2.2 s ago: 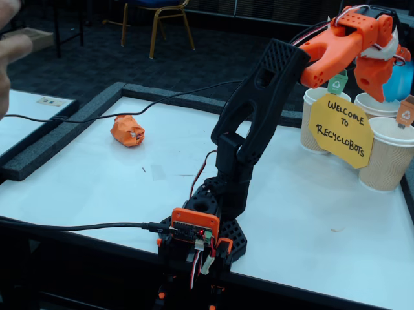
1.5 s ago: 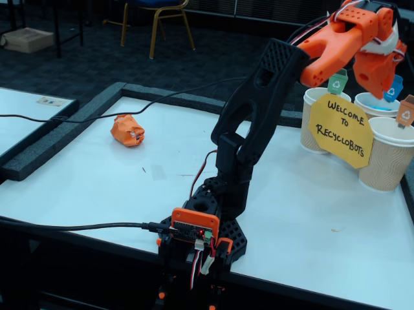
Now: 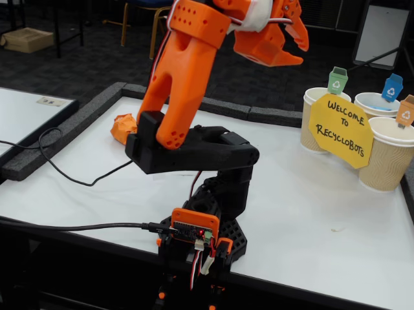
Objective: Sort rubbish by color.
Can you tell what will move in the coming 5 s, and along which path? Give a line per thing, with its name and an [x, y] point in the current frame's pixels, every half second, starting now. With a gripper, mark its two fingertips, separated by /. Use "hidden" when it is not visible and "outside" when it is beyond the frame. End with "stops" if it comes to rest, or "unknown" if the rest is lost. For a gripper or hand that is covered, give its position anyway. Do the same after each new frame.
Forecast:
gripper: [304, 60]/[304, 60] [281, 52]/[281, 52] [222, 51]/[222, 50] [178, 57]/[178, 57] [169, 70]/[169, 70] [159, 85]/[159, 85] [153, 120]/[153, 120] [140, 123]/[136, 115] [129, 139]/[121, 125] [128, 139]/[119, 124] [138, 129]/[131, 115]

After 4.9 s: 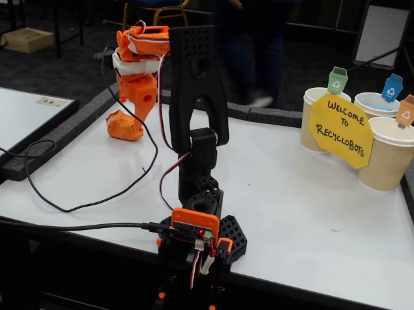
orange paper ball: [124, 125] [122, 123] [120, 123] [122, 125] [126, 126] [132, 109] [145, 85] [154, 66] [167, 64] [224, 60] [281, 56]
gripper: [138, 129]/[131, 115] [135, 123]/[129, 109] [132, 126]/[125, 112] [129, 136]/[123, 126] [129, 133]/[127, 131] [132, 108]/[131, 106] [147, 88]/[145, 85] [158, 70]/[157, 66] [159, 70]/[158, 67] [209, 53]/[209, 49] [278, 63]/[279, 59]

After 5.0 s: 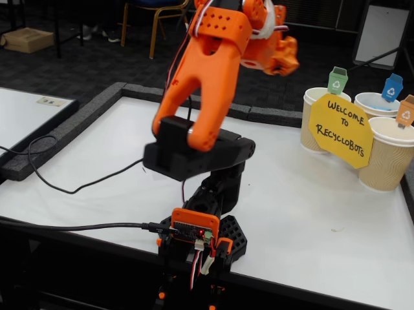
orange paper ball: [281, 56] [312, 55] [320, 53] [336, 63] [363, 82] [390, 102] [396, 112] [397, 119] [397, 124] [396, 127] [394, 132]
gripper: [278, 63]/[279, 59] [310, 56]/[312, 53] [312, 58]/[313, 54] [332, 71]/[334, 68] [368, 92]/[371, 89] [385, 103]/[388, 101] [392, 109]/[406, 94] [392, 108]/[397, 103] [393, 117]/[408, 102] [399, 103]/[400, 103] [394, 118]/[410, 103]

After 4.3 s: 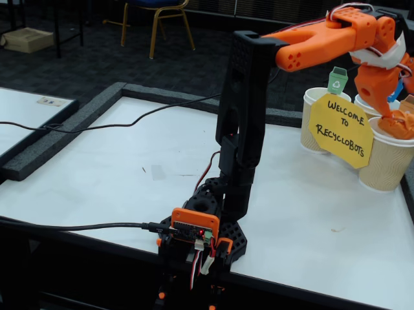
orange paper ball: [397, 125] [395, 130] [392, 136] [390, 141] stops
gripper: [393, 115]/[405, 104] [397, 111]/[402, 106] [393, 117]/[395, 115] [390, 112]/[390, 112] [367, 78]/[367, 78] [327, 60]/[327, 60] [302, 53]/[302, 53] [293, 54]/[293, 54] [276, 49]/[276, 49] [228, 47]/[228, 46] [191, 45]/[191, 45]

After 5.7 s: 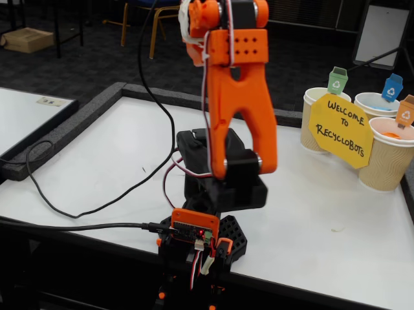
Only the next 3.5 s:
gripper: [190, 49]/[190, 49] [240, 49]/[240, 49] [279, 52]/[279, 52] [293, 55]/[293, 55] [283, 90]/[283, 90] [252, 148]/[252, 148] [244, 156]/[244, 156] [241, 166]/[241, 166]

